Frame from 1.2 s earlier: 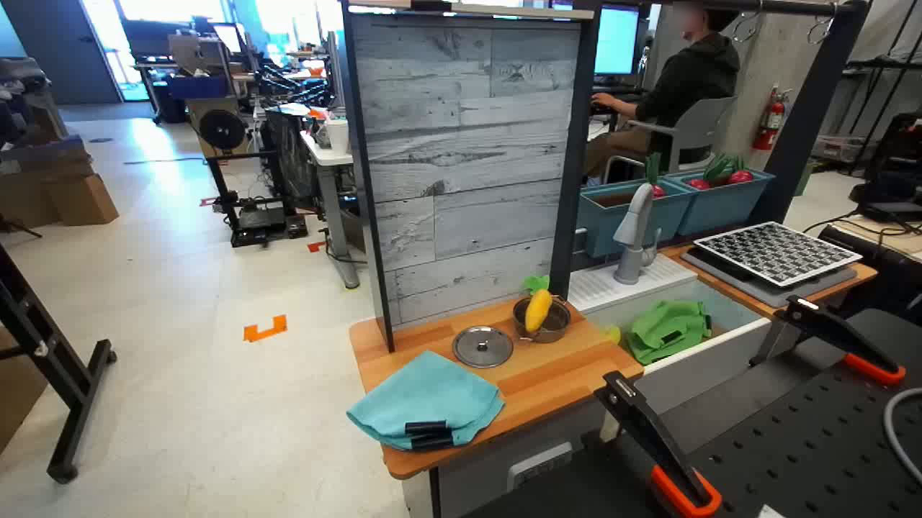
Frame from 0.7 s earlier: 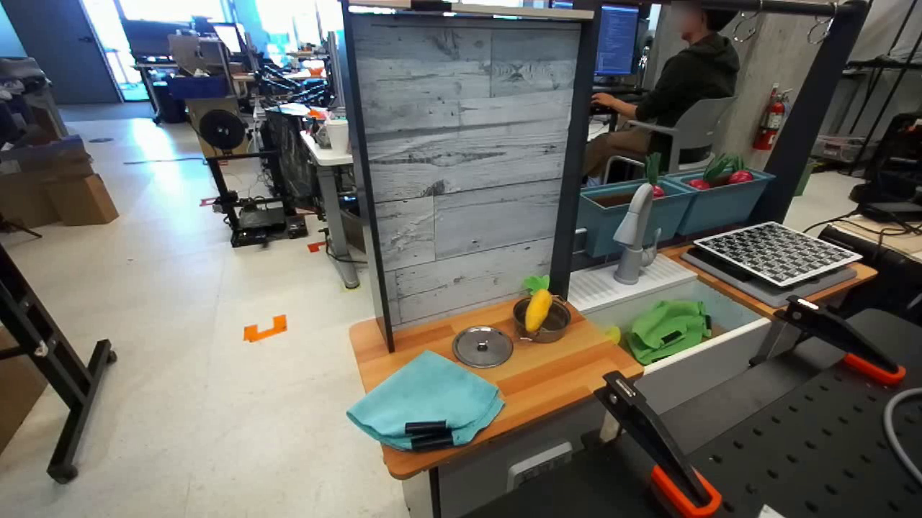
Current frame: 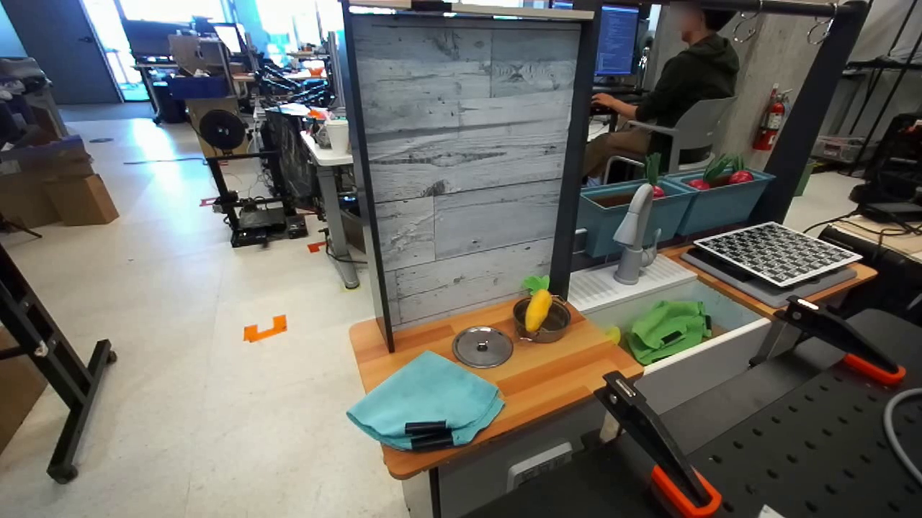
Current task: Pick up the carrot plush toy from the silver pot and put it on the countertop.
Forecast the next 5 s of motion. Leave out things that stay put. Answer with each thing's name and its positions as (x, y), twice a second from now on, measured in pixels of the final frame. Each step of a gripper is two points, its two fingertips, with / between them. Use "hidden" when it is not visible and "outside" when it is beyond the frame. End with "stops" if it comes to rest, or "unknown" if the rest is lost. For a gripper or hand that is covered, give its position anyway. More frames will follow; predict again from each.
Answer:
orange carrot plush toy with green leaves: (537, 305) (537, 305) (537, 305) (537, 305) (537, 305) (537, 305) (532, 304) (527, 306) (519, 308) (508, 327) (506, 362)
gripper: outside (700, 42)/(612, 34) (639, 171)/(570, 159) (599, 249)/(540, 234) (578, 290)/(526, 277) (569, 305)/(520, 294) (547, 304)/(525, 299) (536, 301)/(531, 300) (526, 300)/(522, 299) (512, 309)/(507, 309) (506, 345)/(501, 345)

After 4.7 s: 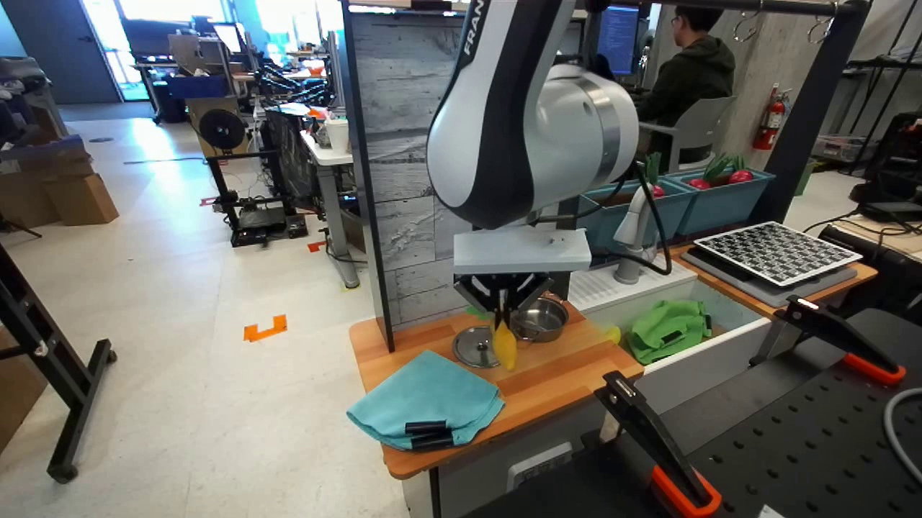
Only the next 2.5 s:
orange carrot plush toy with green leaves: (501, 341) (511, 370) (515, 375) (511, 370) stops
gripper: (505, 326)/(500, 327) (513, 357)/(508, 357) (517, 359)/(513, 359) (523, 349)/(495, 354) (530, 328)/(472, 337) (535, 309)/(475, 318)

